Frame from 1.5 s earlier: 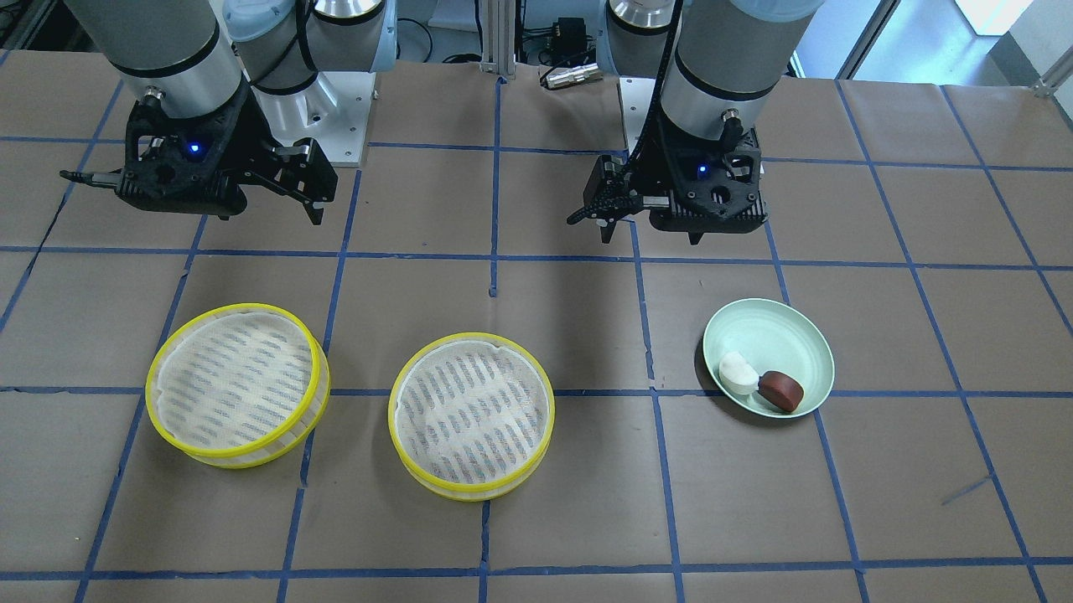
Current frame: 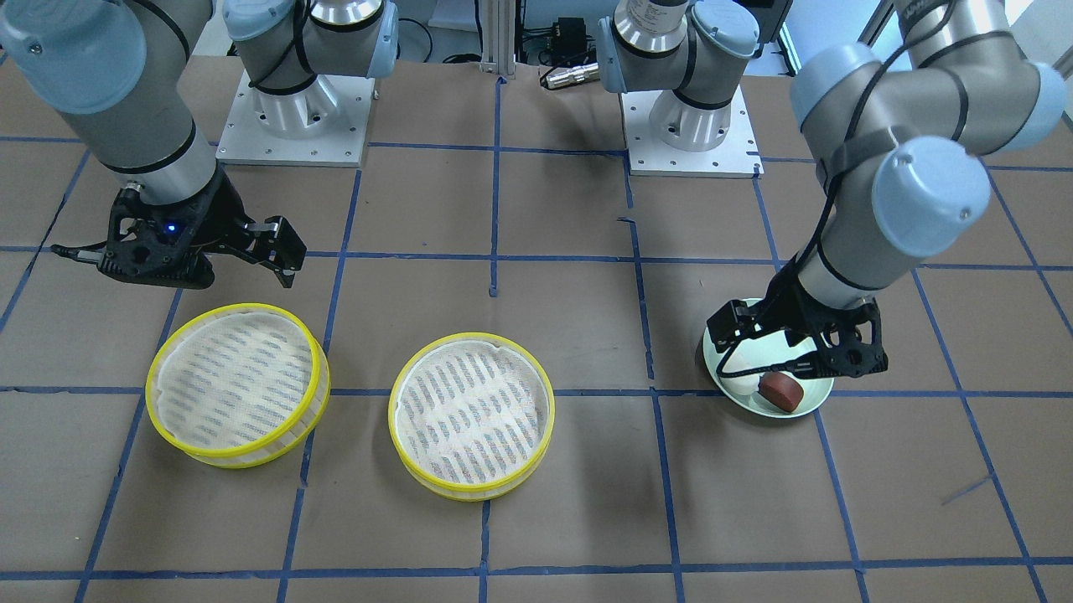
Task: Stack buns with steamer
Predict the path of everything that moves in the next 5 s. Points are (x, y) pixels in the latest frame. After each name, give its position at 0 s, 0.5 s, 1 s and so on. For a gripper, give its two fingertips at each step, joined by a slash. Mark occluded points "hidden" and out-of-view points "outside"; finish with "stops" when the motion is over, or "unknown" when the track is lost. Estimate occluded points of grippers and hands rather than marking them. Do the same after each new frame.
white bun: (736, 372) (736, 372) (736, 372) (719, 374) (651, 384) (582, 394) (547, 399) hidden hidden hidden hidden
robot's left gripper: (786, 341)/(720, 350) (786, 365)/(730, 375) (775, 363)/(725, 374) (758, 370)/(728, 378) (753, 382)/(747, 384) (629, 393)/(623, 395) (510, 404)/(505, 405) (499, 398)/(470, 405) (516, 388)/(454, 401) (590, 390)/(521, 399) (721, 385)/(656, 394)
robot's right gripper: (287, 281)/(212, 274) (288, 286)/(213, 279) (289, 287)/(214, 280) (289, 287)/(214, 280) (288, 287)/(213, 280) (273, 290)/(198, 283) (203, 310)/(131, 303) (184, 349)/(116, 342) (178, 365)/(111, 363) (198, 370)/(140, 371) (181, 365)/(153, 368)

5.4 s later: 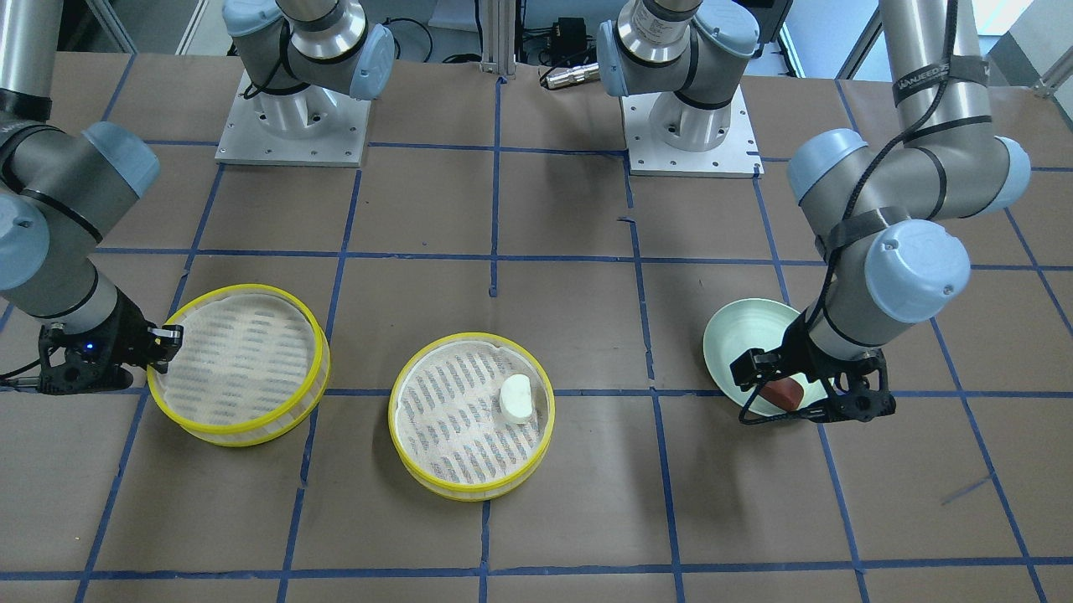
brown bun: (780, 390) (782, 391) (785, 392) (788, 394) (790, 397) (773, 401) (733, 399) (691, 390) stops
yellow-rimmed steamer tray: (240, 363) (259, 360) (278, 357) (316, 357) (372, 362) (417, 368) (445, 374) (462, 379) (469, 387) (475, 394) (475, 397)
robot's left gripper: (802, 378)/(740, 388) (807, 365)/(753, 377) (796, 363)/(753, 378) (783, 373)/(776, 376) (784, 378)/(780, 380) (744, 392)/(741, 393) (679, 381)/(676, 382) (672, 376)/(668, 377) stops
robot's right gripper: (164, 366)/(156, 366) (143, 357)/(135, 358) (179, 353)/(172, 353) (255, 348)/(247, 347) (291, 346)/(284, 345) (351, 356)/(344, 355) (375, 356)/(368, 355) (387, 377)/(380, 376) (394, 385)/(387, 384) stops

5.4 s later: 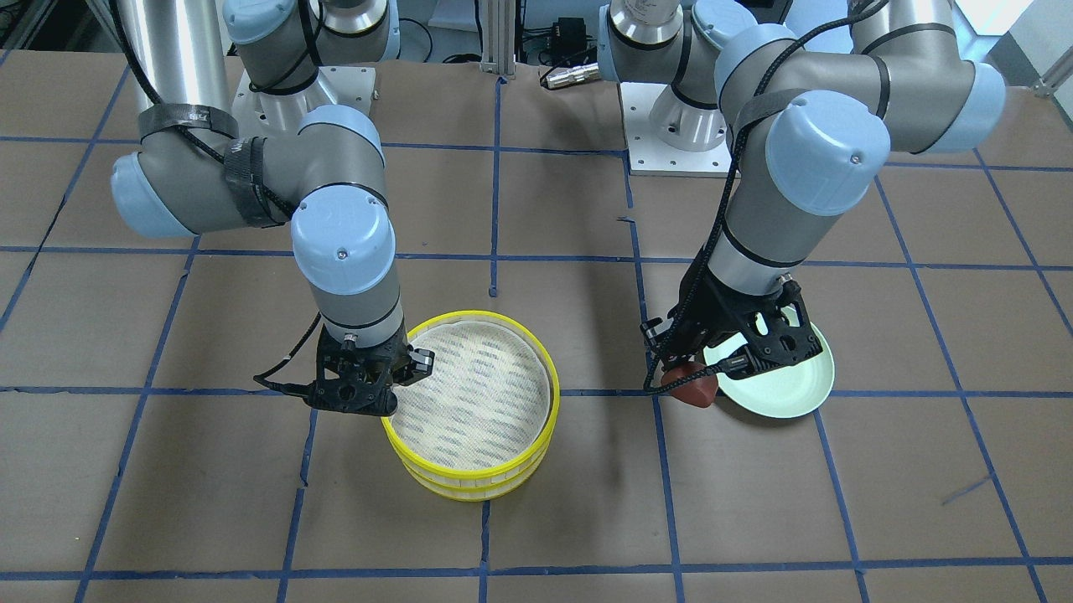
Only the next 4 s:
brown bun: (691, 385) (668, 382) (645, 379) (612, 377) (548, 378) (485, 378) (469, 379) stops
robot's left gripper: (673, 373)/(669, 374) (672, 373)/(669, 374) (666, 376)/(663, 377) (584, 362)/(581, 363) (473, 363)/(470, 364) (475, 363)/(440, 370) (588, 325)/(514, 340) (763, 242)/(683, 255) (747, 234)/(669, 240)
robot's right gripper: (387, 386)/(380, 385) (390, 385)/(378, 384) (392, 378)/(351, 373) (296, 290)/(219, 280) (270, 244)/(188, 236) (282, 243)/(201, 236) (292, 241)/(211, 235) (309, 237)/(227, 235) (313, 225)/(229, 224)

